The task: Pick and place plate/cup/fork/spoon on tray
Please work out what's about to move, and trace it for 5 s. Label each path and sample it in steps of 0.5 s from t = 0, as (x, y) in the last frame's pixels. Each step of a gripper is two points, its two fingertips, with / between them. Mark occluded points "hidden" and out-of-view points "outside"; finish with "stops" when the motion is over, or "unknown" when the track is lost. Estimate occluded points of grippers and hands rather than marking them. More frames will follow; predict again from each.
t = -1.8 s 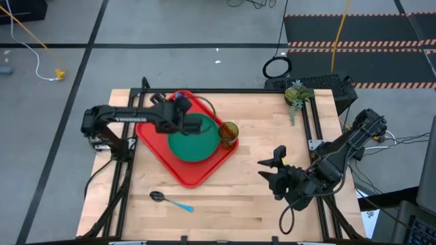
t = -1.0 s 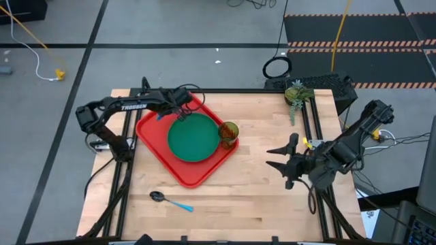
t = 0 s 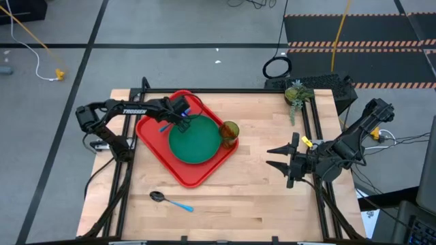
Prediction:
robot's left gripper: (179, 117)/(179, 117) (178, 116)/(179, 118) (176, 115)/(178, 116) (171, 112)/(173, 114) (175, 144)/(176, 146) (177, 186)/(177, 188) (176, 211)/(176, 214) (173, 206)/(173, 216) (168, 200)/(168, 207) (168, 200)/(168, 203) (171, 196)/(171, 196)
robot's right gripper: (266, 161)/(267, 151) (266, 161)/(267, 152) (266, 161)/(267, 152) (267, 161)/(268, 151) (266, 156)/(268, 147) (260, 154)/(262, 144) (255, 165)/(255, 155) (257, 170)/(257, 160) (257, 170)/(257, 159) (257, 170)/(257, 159) (243, 171)/(244, 161)

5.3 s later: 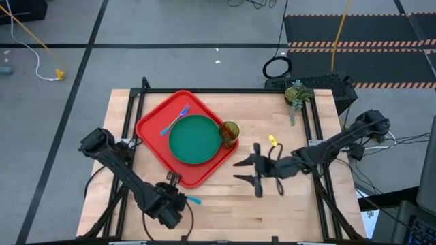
metal spoon with blue handle: (179, 195) (192, 180) (199, 170) (201, 170) (201, 169) (203, 168) (206, 167) (219, 161) (220, 162) (221, 159) (225, 153)
robot's left gripper: (175, 192)/(175, 192) (189, 174)/(189, 174) (195, 166)/(194, 166) (197, 165)/(197, 165) (197, 164)/(197, 164) (201, 161)/(200, 165) (208, 154)/(209, 160) (211, 150)/(214, 157) (213, 153)/(215, 161) (215, 156)/(217, 172) (188, 154)/(193, 164)
robot's right gripper: (234, 174)/(234, 165) (222, 183)/(222, 174) (222, 185)/(222, 174) (214, 183)/(215, 174) (213, 179)/(214, 177) (213, 173)/(213, 173) (222, 165)/(222, 165) (237, 159)/(237, 159) (239, 161)/(239, 161) (239, 161)/(239, 161) (251, 153)/(251, 153)

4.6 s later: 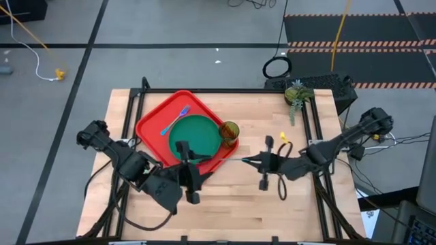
metal spoon with blue handle: (221, 159) (225, 152) (231, 150) (236, 140) (232, 127) (227, 118) (226, 113) (225, 108) (227, 105) stops
robot's left gripper: (211, 156)/(214, 171) (186, 156)/(192, 165) (213, 170)/(216, 180) (229, 141)/(232, 151) (227, 120)/(228, 131) (222, 109)/(222, 121) (222, 101)/(222, 112) (226, 100)/(227, 110) (230, 102)/(231, 109) (231, 102)/(231, 105) (230, 100)/(230, 103)
robot's right gripper: (241, 158)/(241, 158) (252, 153)/(252, 153) (253, 152)/(253, 152) (268, 145)/(268, 145) (256, 133)/(256, 133) (252, 122)/(252, 122) (251, 117)/(251, 117) (251, 117)/(251, 117) (253, 110)/(253, 110) stops

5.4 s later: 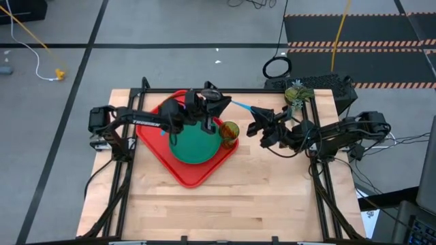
metal spoon with blue handle: (227, 101) (222, 95) hidden (170, 100) (166, 112) (166, 115) (168, 114) stops
robot's left gripper: (230, 99)/(230, 99) (224, 91)/(224, 92) (183, 74)/(183, 74) (172, 95)/(172, 95) (169, 109)/(169, 109) (169, 114)/(169, 114) (171, 110)/(172, 111) (170, 110)/(172, 112) (170, 101)/(172, 104) (180, 107)/(182, 110) (187, 125)/(188, 128)
robot's right gripper: (251, 108)/(252, 108) (247, 104)/(252, 100) (242, 112)/(247, 108) (240, 119)/(243, 114) (240, 121)/(243, 116) (239, 122)/(242, 117) (239, 122)/(242, 117) (240, 122)/(242, 117) (245, 121)/(245, 121) (250, 126)/(250, 126) (252, 131)/(252, 131)

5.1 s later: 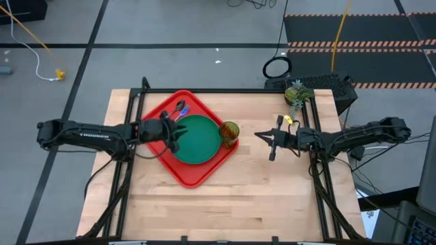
robot's left gripper: (187, 127)/(188, 130) (186, 132)/(188, 136) (185, 129)/(186, 133) (184, 127)/(186, 131) (185, 126)/(186, 130) (185, 126)/(186, 130) (179, 128)/(180, 131) (179, 139)/(179, 139) (177, 140)/(177, 140) (171, 138)/(171, 138) (170, 140)/(171, 140)
robot's right gripper: (254, 132)/(254, 132) (261, 138)/(261, 138) (268, 139)/(268, 139) (273, 139)/(273, 139) (273, 142)/(273, 142) (273, 139)/(273, 139) stops

